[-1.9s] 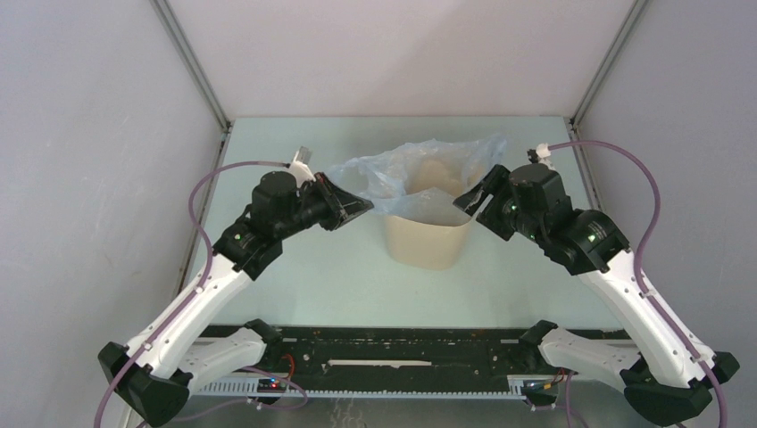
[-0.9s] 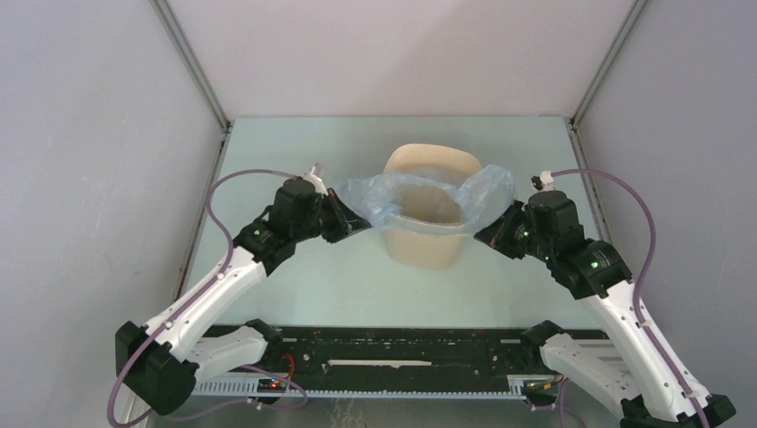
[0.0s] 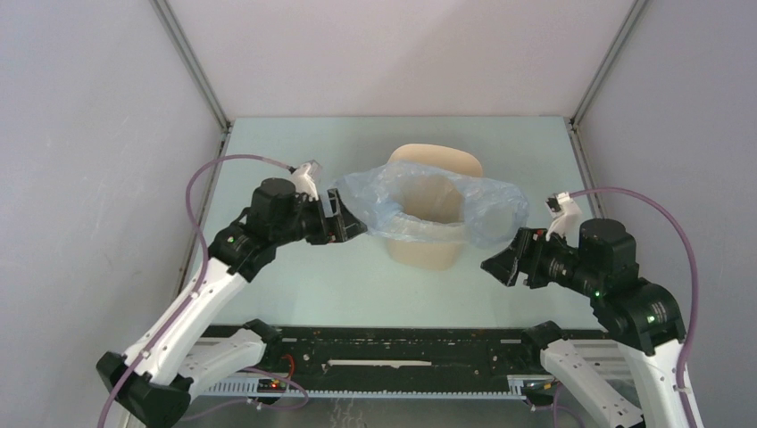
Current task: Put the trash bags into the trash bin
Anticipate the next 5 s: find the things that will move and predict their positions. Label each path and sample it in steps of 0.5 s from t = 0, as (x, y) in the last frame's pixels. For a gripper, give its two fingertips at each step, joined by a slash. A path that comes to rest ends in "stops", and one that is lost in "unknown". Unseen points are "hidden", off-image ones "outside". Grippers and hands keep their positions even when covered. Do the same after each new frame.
translucent blue trash bag: (429, 207) (426, 207) (426, 209) (426, 209) (427, 211) (426, 204) (423, 191) (423, 183) (425, 184) (428, 187) (429, 189)
robot's left gripper: (342, 229)/(365, 226) (302, 193)/(332, 193) (345, 170)/(374, 177) (352, 176)/(376, 183) (365, 192)/(378, 195) (371, 190)/(371, 190) (363, 161)/(363, 161) (368, 136)/(368, 136) (367, 153)/(367, 153) (366, 186)/(368, 185) (345, 171)/(365, 164)
robot's right gripper: (483, 262)/(507, 260) (523, 219)/(557, 216) (462, 187)/(490, 176) (466, 190)/(493, 182) (472, 186)/(497, 184) (479, 181)/(488, 183) (478, 178)/(487, 180) (480, 169)/(490, 171) (481, 169)/(490, 172) (480, 182)/(498, 189) (492, 158)/(512, 167)

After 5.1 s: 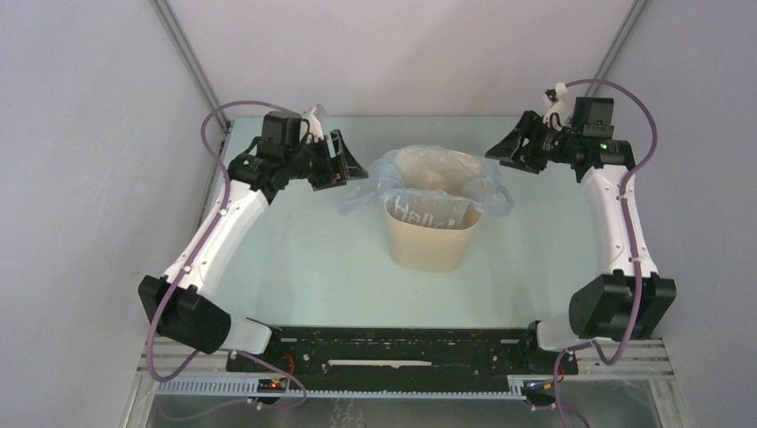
robot's left gripper: (348, 181)/(367, 174) (368, 196)/(383, 192) (366, 201)/(386, 194) (370, 189)/(385, 184) (348, 181)/(371, 174) (353, 183)/(373, 171) (349, 183)/(376, 177) (364, 170)/(389, 166) (371, 175)/(390, 171) (373, 181)/(390, 177) (374, 182)/(392, 178)
robot's right gripper: (488, 153)/(501, 161) (482, 162)/(484, 164) (487, 155)/(487, 155) (483, 175)/(484, 175) (502, 152)/(521, 161) (488, 171)/(502, 192) (488, 180)/(493, 207) (485, 182)/(487, 200) (487, 195)/(487, 195) (480, 226)/(480, 226) (482, 238)/(482, 238)

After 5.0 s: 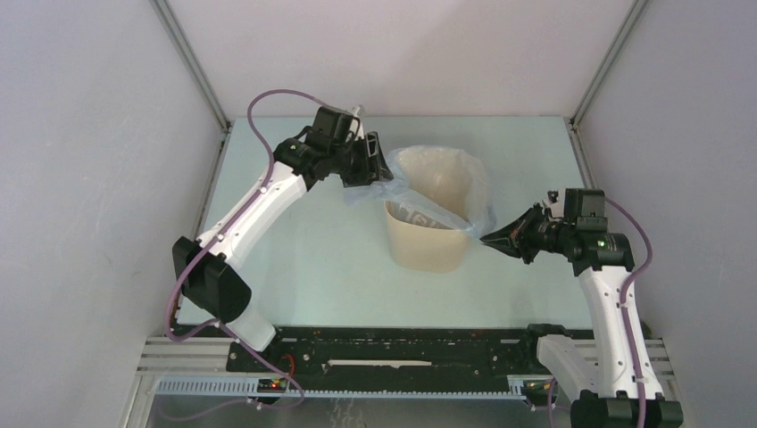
robot's left gripper: (374, 182)/(392, 178) (355, 183)/(387, 178) (340, 214)/(362, 193) (369, 215)/(375, 194) (366, 214)/(366, 214) (369, 223)/(369, 223) (368, 233)/(368, 233) (371, 230)/(371, 230) (372, 226)/(372, 226) (371, 228)/(371, 228) (335, 230)/(353, 215)
robot's right gripper: (482, 240)/(482, 240) (482, 231)/(482, 231) (481, 228)/(481, 228) (482, 227)/(482, 227) (482, 228)/(482, 228) (484, 229)/(484, 229) (486, 229)/(486, 229) (485, 230)/(486, 230) (488, 225)/(501, 233) (505, 176)/(517, 192) (500, 185)/(509, 198)

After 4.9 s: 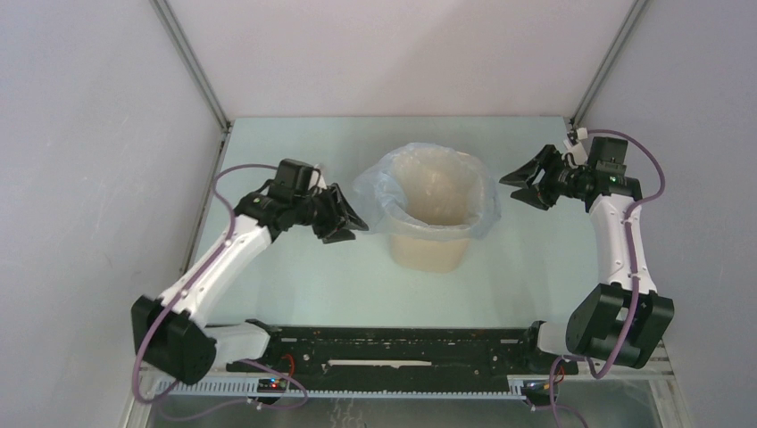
robot's left gripper: (355, 235)/(366, 227) (334, 218)/(350, 196) (351, 222)/(364, 200) (375, 216)/(377, 214) (388, 225)/(388, 224) (370, 229)/(374, 226) (338, 212)/(355, 196) (361, 201)/(373, 187) (382, 220)/(389, 213) (390, 234)/(394, 231) (387, 243)/(392, 240)
robot's right gripper: (503, 180)/(512, 193) (494, 192)/(503, 205) (487, 195)/(492, 203) (478, 200)/(478, 201) (473, 212)/(473, 212) (480, 215)/(485, 220) (494, 209)/(503, 218) (483, 210)/(492, 219) (477, 215)/(484, 223) (472, 220)/(480, 227) (470, 222)/(478, 229)

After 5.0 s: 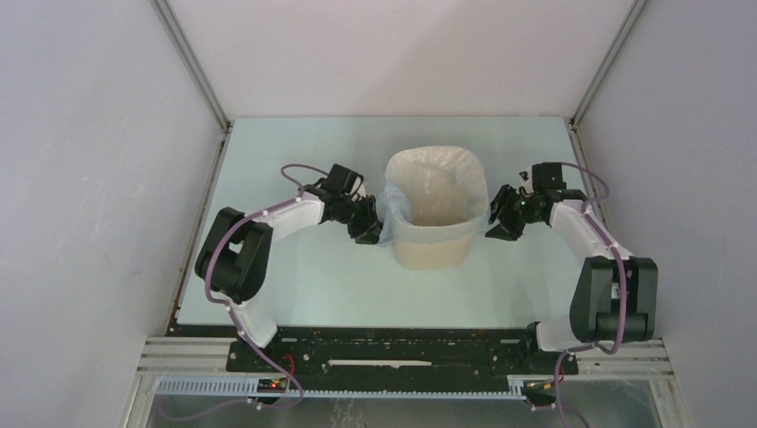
translucent blue trash bag: (433, 197) (433, 199) (433, 199) (433, 199) (435, 198) (441, 194) (441, 194) (441, 194) (447, 187) stops
beige trash bin: (435, 206) (436, 206) (436, 206) (436, 205) (440, 202) (447, 198) (447, 197) (446, 197) (454, 190) stops
robot's left gripper: (384, 243)/(392, 238) (380, 244)/(393, 239) (379, 245)/(394, 239) (379, 246)/(394, 240) (382, 249)/(398, 243) (382, 249)/(398, 243) (385, 248)/(401, 243) (386, 246)/(403, 240) (388, 241)/(405, 236) (392, 245)/(410, 239) (395, 243)/(416, 237)
robot's right gripper: (474, 223)/(486, 233) (509, 177)/(532, 193) (428, 166)/(449, 170) (403, 207)/(428, 207) (417, 208)/(442, 208) (428, 194)/(453, 195) (423, 180)/(447, 182) (429, 201)/(453, 200) (423, 221)/(446, 220) stops

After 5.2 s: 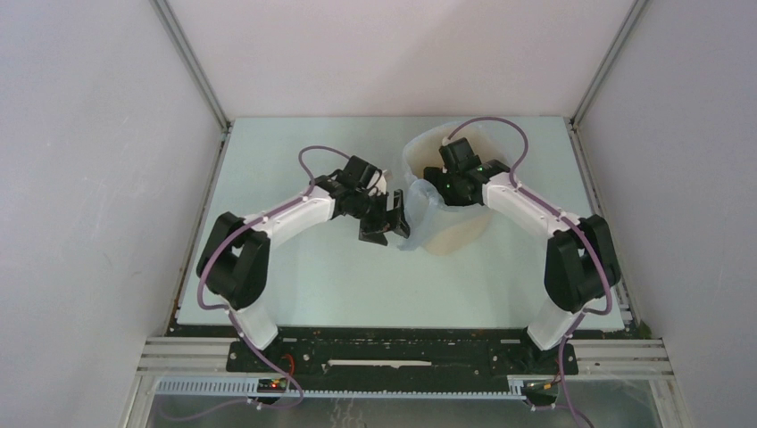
robot's left gripper: (389, 243)/(412, 238) (372, 252)/(397, 250) (375, 258)/(399, 255) (372, 239)/(397, 240) (370, 243)/(394, 243) (360, 178)/(375, 167) (374, 173)/(383, 159) (379, 184)/(390, 167) (369, 170)/(377, 152) (371, 176)/(382, 157) (382, 169)/(404, 158)
robot's right gripper: (425, 209)/(452, 210) (426, 211)/(453, 213) (417, 200)/(444, 202) (429, 198)/(457, 199) (422, 209)/(449, 209) (421, 192)/(444, 195) (410, 203)/(432, 205) (414, 195)/(439, 198) (424, 184)/(444, 187) (412, 194)/(427, 196) (414, 190)/(435, 193)

